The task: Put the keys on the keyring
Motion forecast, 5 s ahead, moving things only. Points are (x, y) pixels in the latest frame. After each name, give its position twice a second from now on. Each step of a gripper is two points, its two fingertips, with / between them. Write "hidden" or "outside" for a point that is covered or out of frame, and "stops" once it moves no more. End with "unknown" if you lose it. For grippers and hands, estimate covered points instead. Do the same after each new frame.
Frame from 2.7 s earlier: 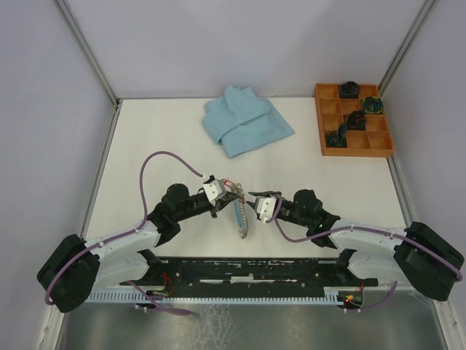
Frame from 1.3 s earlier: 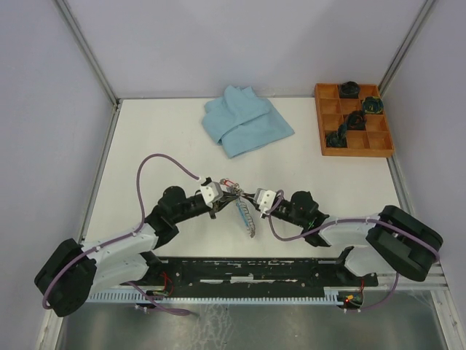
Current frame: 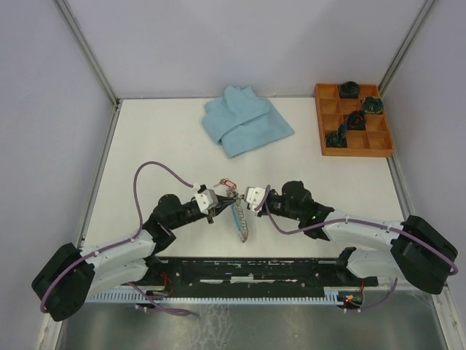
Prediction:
large keyring with blue handle: (239, 218) (242, 220) (246, 224) (249, 221) (256, 221) (258, 222) (257, 222) (256, 221) stops
robot's left gripper: (235, 199)/(235, 199) (236, 203)/(236, 203) (240, 211)/(240, 211) (239, 210)/(239, 210) (239, 206)/(241, 210) (244, 199)/(246, 205) (248, 199)/(249, 202) (246, 197)/(248, 201) (249, 201)/(249, 201) (248, 199)/(248, 199) (245, 205)/(245, 205)
robot's right gripper: (243, 195)/(243, 195) (245, 196)/(245, 196) (245, 205)/(245, 205) (248, 202)/(248, 202) (252, 197)/(252, 197) (251, 200)/(251, 200) (251, 199)/(251, 199) (252, 200)/(252, 200) (254, 199)/(254, 199) (259, 198)/(259, 198) (256, 202)/(256, 202)

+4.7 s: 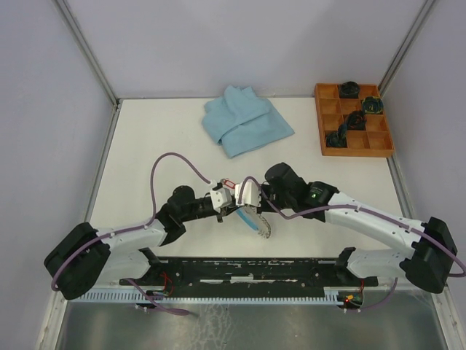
large keyring with blue handle: (254, 219) (254, 221) (255, 223) (257, 220) (264, 216) (258, 214) (253, 212) (256, 206) (259, 201) stops
robot's left gripper: (247, 202)/(247, 202) (246, 206)/(246, 206) (248, 209)/(248, 209) (246, 207)/(246, 207) (248, 199)/(250, 205) (242, 195)/(248, 203) (248, 194)/(253, 198) (243, 195)/(250, 199) (245, 191)/(251, 193) (245, 186)/(252, 188) (237, 198)/(245, 203)
robot's right gripper: (258, 200)/(258, 200) (255, 203)/(255, 203) (255, 205)/(255, 205) (257, 199)/(257, 199) (256, 200)/(256, 200) (257, 198)/(257, 198) (257, 196)/(257, 196) (259, 188)/(259, 188) stops

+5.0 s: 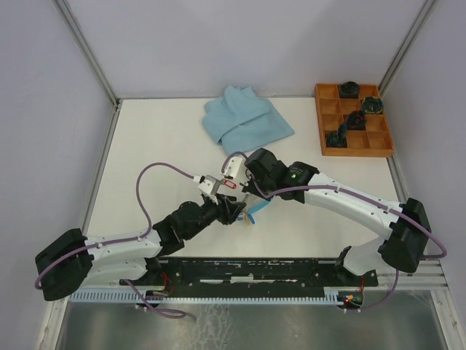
large keyring with blue handle: (256, 201) (258, 205) (260, 212) (260, 217) (259, 220) (259, 220) (260, 220) stops
robot's left gripper: (237, 198)/(245, 202) (237, 198)/(245, 202) (232, 194)/(241, 198) (234, 194)/(242, 199) (229, 194)/(238, 200) (239, 193)/(247, 199) (242, 195)/(248, 199) (239, 198)/(245, 203) (240, 197)/(247, 203) (245, 197)/(251, 202) (248, 198)/(251, 200)
robot's right gripper: (258, 188)/(258, 188) (256, 190)/(256, 190) (257, 196)/(257, 196) stops

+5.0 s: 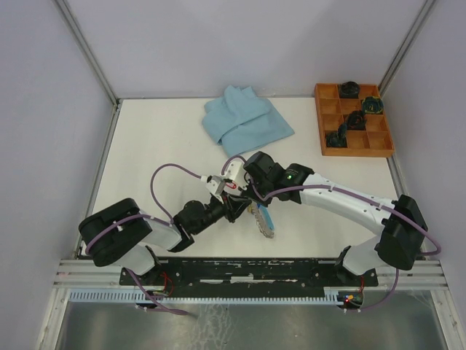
large keyring with blue handle: (262, 218) (264, 217) (266, 214) (268, 217) (266, 219) (264, 220) (262, 223) (261, 225) stops
robot's left gripper: (249, 198)/(251, 199) (250, 200)/(250, 200) (249, 202)/(249, 202) (253, 209)/(253, 209) (250, 210)/(250, 210) (248, 211)/(248, 211) (244, 215)/(244, 215) (242, 218)/(242, 218) stops
robot's right gripper: (255, 198)/(255, 198) (259, 195)/(259, 195) (259, 196)/(259, 196) (259, 205)/(259, 205) (261, 206)/(261, 206) (268, 205)/(269, 200) (259, 208)/(258, 199) (249, 213)/(246, 203) (245, 220)/(242, 214) (247, 220)/(246, 216) (247, 216)/(247, 216)

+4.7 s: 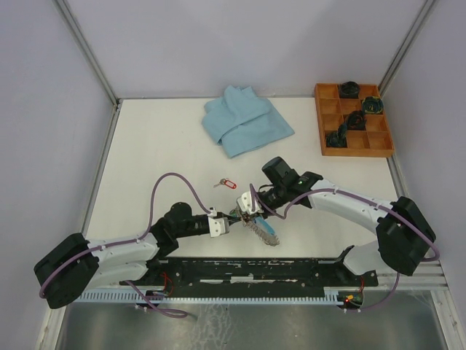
large keyring with blue handle: (261, 227) (259, 225) (256, 222) (246, 221) (234, 213) (230, 208) (235, 213) (236, 215) (237, 214) (239, 213) (242, 216)
robot's left gripper: (241, 219)/(241, 219) (241, 216)/(241, 216) (238, 212)/(238, 212) (236, 209)/(236, 209) (225, 196)/(225, 196) (221, 194)/(221, 194) (223, 194)/(223, 194) (226, 195)/(226, 195) (228, 195)/(228, 195) (222, 190)/(225, 192) (225, 197)/(232, 205)
robot's right gripper: (246, 218)/(246, 217) (247, 213)/(247, 213) (250, 201)/(250, 201) (253, 195)/(254, 189) (245, 192)/(253, 174) (252, 190)/(265, 178) (242, 194)/(254, 184) (237, 206)/(247, 195) (236, 212)/(241, 206) (242, 211)/(243, 210) (244, 210)/(245, 209)

